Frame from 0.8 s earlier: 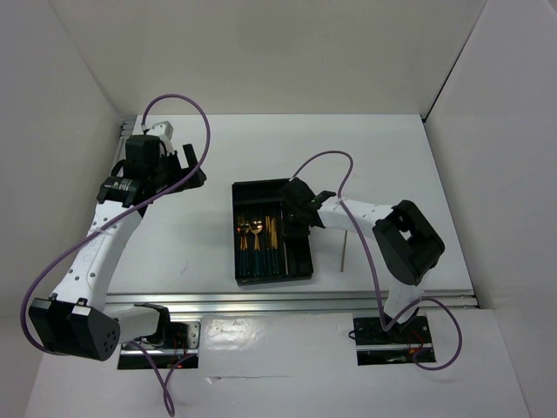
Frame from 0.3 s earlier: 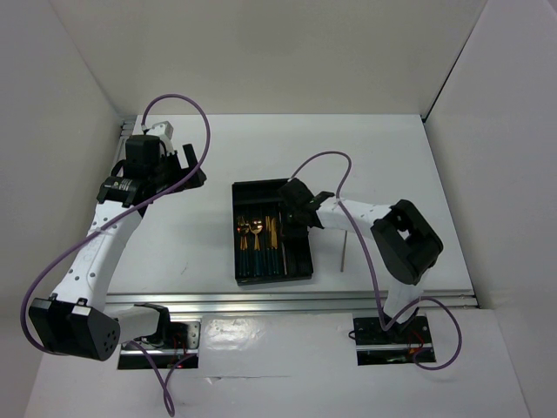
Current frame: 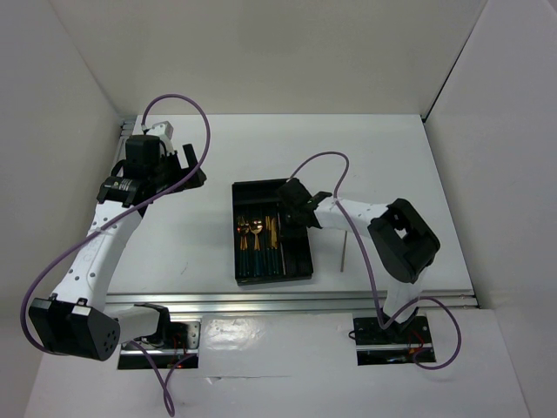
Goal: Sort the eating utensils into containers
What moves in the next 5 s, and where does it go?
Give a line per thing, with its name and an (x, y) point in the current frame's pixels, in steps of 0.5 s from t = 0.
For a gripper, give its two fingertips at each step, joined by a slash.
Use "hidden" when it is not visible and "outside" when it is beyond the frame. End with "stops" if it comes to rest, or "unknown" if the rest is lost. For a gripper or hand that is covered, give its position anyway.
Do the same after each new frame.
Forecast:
silver metal chopstick: (345, 242) (345, 242) (345, 242) (343, 240) (338, 236) (334, 232) (311, 211) (287, 224) (284, 234) (285, 239) (285, 242)
robot's right gripper: (280, 239)/(283, 239) (278, 237)/(287, 237) (302, 205)/(314, 208) (339, 229)/(350, 232) (343, 235)/(347, 236) (335, 227)/(336, 227) (314, 204)/(314, 204) (284, 223)/(284, 223) (285, 233)/(285, 233) (285, 238)/(285, 238) (285, 240)/(285, 240)

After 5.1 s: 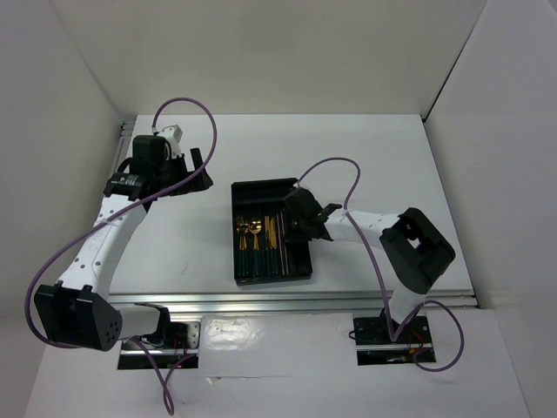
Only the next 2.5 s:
robot's left gripper: (184, 187)/(211, 182) (183, 187)/(211, 182) (183, 187)/(211, 182) (183, 186)/(210, 181) (179, 185)/(207, 180) (170, 162)/(200, 161)
robot's right gripper: (285, 240)/(285, 240) (283, 240)/(283, 240) (278, 238)/(286, 238) (273, 209)/(299, 206) (313, 146)/(345, 145) (333, 115)/(368, 116)

